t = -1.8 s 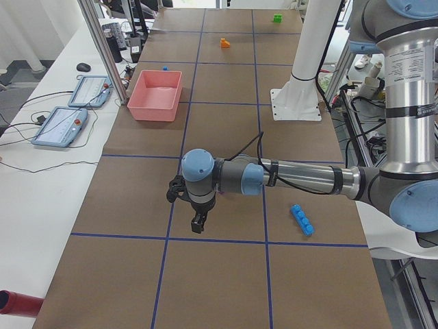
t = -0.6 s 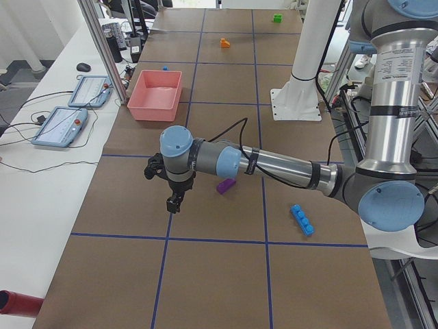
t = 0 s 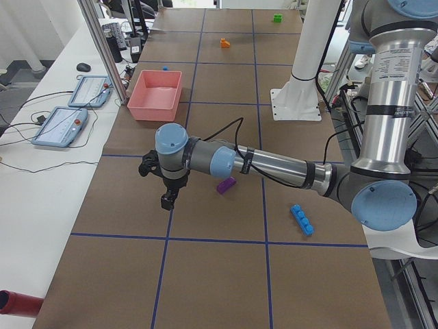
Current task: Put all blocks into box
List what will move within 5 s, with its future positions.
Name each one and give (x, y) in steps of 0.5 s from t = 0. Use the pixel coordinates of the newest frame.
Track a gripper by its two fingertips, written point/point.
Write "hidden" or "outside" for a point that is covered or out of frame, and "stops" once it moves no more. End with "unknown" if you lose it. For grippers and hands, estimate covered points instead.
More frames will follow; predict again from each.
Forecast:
orange block: (224, 43) (224, 43) (224, 43) (225, 44) (224, 45) (215, 47) (205, 48) (189, 57) (175, 65) (162, 73) (160, 81)
robot's left gripper: (172, 207)/(183, 187) (166, 215)/(178, 195) stops
robot's right gripper: (216, 5)/outside (213, 18)/(211, 12) (218, 39)/(217, 32) (221, 45)/(220, 39) (223, 47)/(222, 44) (222, 46)/(221, 44) (204, 49)/(204, 47) (179, 60)/(180, 57) (158, 62)/(160, 59) (154, 74)/(156, 71) (156, 81)/(160, 76)

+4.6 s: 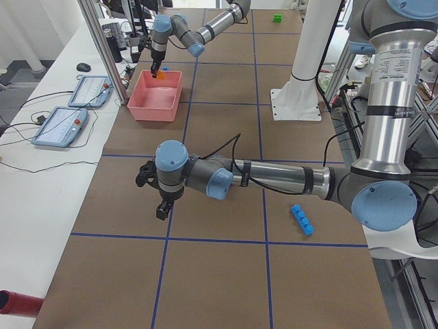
orange block: (159, 75) (161, 82) (163, 89) stops
purple block: (226, 185) (226, 185) (226, 185) (226, 185) (226, 185) (226, 186) (225, 184) (204, 152) (182, 120) (161, 94) (145, 85)
robot's left gripper: (165, 216)/(177, 195) (165, 213)/(177, 192) (185, 194)/(193, 173) (211, 186)/(209, 167) (223, 189)/(216, 174) (226, 193)/(219, 180) (225, 191)/(222, 185) (222, 172)/(220, 166) (190, 129)/(190, 123) (156, 95)/(156, 89) (143, 87)/(142, 82)
robot's right gripper: (155, 77)/(156, 73) (156, 81)/(160, 74) (154, 71)/(160, 63) (160, 52)/(165, 44) (172, 32)/(175, 25) (176, 28)/(179, 21) (176, 28)/(179, 21) (177, 28)/(180, 21) (181, 31)/(182, 23) (177, 37)/(177, 30) (172, 45)/(172, 39)

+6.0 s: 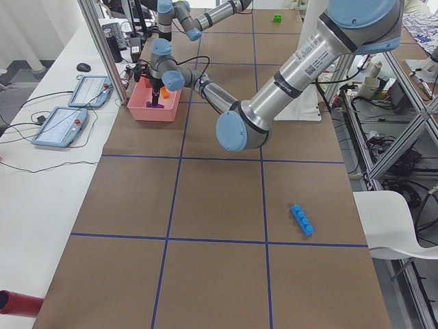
small blue block: hidden hidden hidden hidden hidden (149, 66) (152, 74) (156, 86) stops
robot's left gripper: (155, 105)/(156, 92) (157, 119)/(161, 105) (158, 119)/(162, 105) (159, 120)/(163, 106) (160, 121)/(164, 107) (160, 122)/(164, 108) (160, 123)/(164, 108) (174, 138)/(177, 122) (203, 163)/(208, 147) (237, 185)/(244, 169) (268, 202)/(277, 185)
robot's right gripper: (165, 61)/(168, 54) (166, 69)/(168, 62) (167, 72)/(168, 67) (165, 69)/(166, 66) (152, 54)/(154, 52) (148, 62)/(151, 60) (151, 69)/(156, 64) (157, 61)/(162, 52) (175, 50)/(178, 42) (196, 39)/(197, 31) (212, 31)/(212, 23)

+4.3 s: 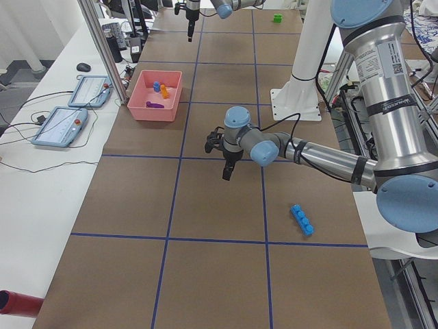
long blue block: (302, 220) (302, 220) (302, 220) (302, 220) (302, 220) (301, 219) (293, 207) (276, 181) (249, 152) (217, 123) (187, 99)
robot's left gripper: (227, 179)/(233, 163) (261, 197)/(268, 180) (280, 210)/(291, 196) (292, 215)/(304, 203) (297, 219)/(308, 208) (300, 218)/(305, 214) (292, 212)/(296, 208) (277, 182)/(280, 178) (254, 158)/(256, 153) (221, 126)/(223, 121) (187, 99)/(189, 95)
robot's right gripper: (190, 42)/(192, 34) (209, 33)/(209, 25) (216, 30)/(215, 21) (217, 29)/(217, 21) (218, 29)/(217, 21) (218, 30)/(217, 22) (218, 30)/(217, 22) (218, 30)/(217, 22) (218, 29)/(217, 22) (217, 28)/(216, 21) (217, 25)/(215, 17)

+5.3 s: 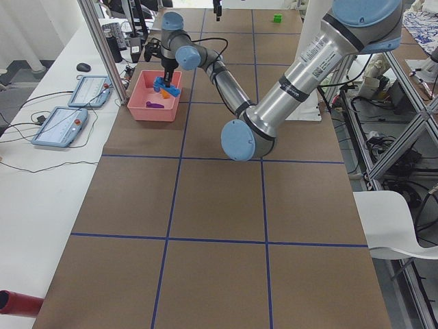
long blue block: (167, 86) (162, 95) (157, 103) hidden hidden hidden hidden hidden hidden hidden hidden
robot's left gripper: (167, 87)/(169, 83) (151, 83)/(152, 79) (154, 88)/(155, 82) (157, 95)/(161, 82) (166, 119)/(174, 106) (180, 157)/(191, 142) (180, 212)/(191, 192) (193, 262)/(205, 238) (195, 263)/(207, 239) (199, 260)/(211, 236) (202, 259)/(214, 236)
robot's right gripper: (219, 21)/(216, 13) (224, 15)/(220, 8) (231, 13)/(227, 6) (238, 14)/(235, 8) (252, 13)/(249, 7) (264, 16)/(262, 10) (272, 17)/(271, 12) (277, 17)/(276, 11) stops

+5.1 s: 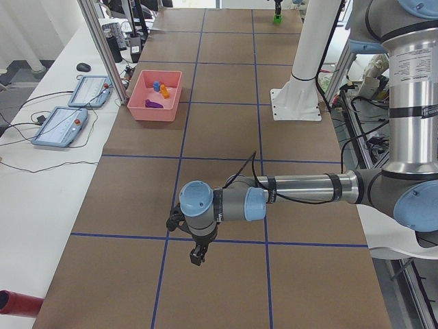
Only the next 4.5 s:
green block: (277, 19) (277, 19) (272, 18) (255, 17) (238, 15) (221, 17) (204, 28) (187, 40) (171, 52) (160, 66)
robot's left gripper: (202, 259)/(214, 236) (202, 259)/(214, 236) (203, 260)/(215, 236) (206, 262)/(217, 238) (209, 263)/(219, 239) (206, 252)/(214, 227) (202, 238)/(210, 213) (200, 230)/(209, 205) stops
robot's right gripper: (279, 18)/(278, 14) (278, 18)/(277, 15) (277, 18)/(277, 16) (268, 18)/(267, 16) (246, 19)/(245, 17) (221, 13)/(220, 10) (202, 17)/(202, 15) (188, 37)/(188, 35) (170, 51)/(171, 49) (159, 67)/(161, 64)

